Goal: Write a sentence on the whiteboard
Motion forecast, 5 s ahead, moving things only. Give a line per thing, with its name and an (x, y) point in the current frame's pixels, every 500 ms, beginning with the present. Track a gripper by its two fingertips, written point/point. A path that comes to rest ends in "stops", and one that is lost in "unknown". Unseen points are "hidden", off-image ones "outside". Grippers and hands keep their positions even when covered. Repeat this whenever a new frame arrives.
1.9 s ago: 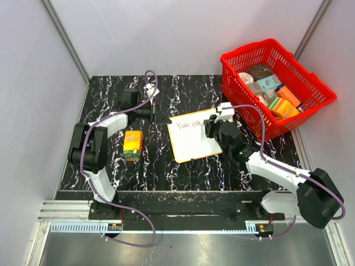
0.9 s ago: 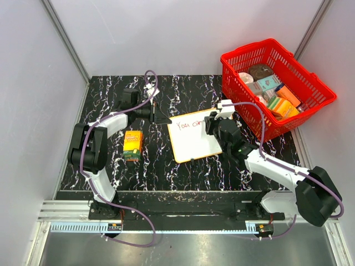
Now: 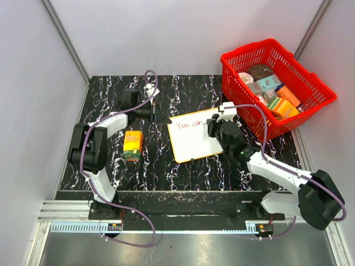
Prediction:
red marker pen: (211, 123) (215, 121) (218, 121) (220, 122) (200, 133) (193, 138) (194, 137) (197, 134) (196, 136) (195, 137) (194, 139)
robot's left gripper: (172, 122)/(172, 122) (172, 122)/(172, 122) (172, 122)/(172, 122) (172, 122)/(172, 122) (172, 122)/(172, 122) (173, 122)/(173, 122) (174, 123)/(174, 123) (171, 129)/(175, 131) (173, 136)/(175, 137) (179, 139)/(179, 139) (179, 139)/(179, 139)
robot's right gripper: (208, 119)/(211, 119) (211, 117)/(214, 117) (223, 114)/(226, 114) (215, 118)/(218, 118) (194, 132)/(196, 131) (186, 137)/(189, 136) (190, 133)/(192, 132) (193, 130)/(195, 129) (192, 134)/(194, 133) (191, 134)/(193, 133) (190, 137)/(192, 135)

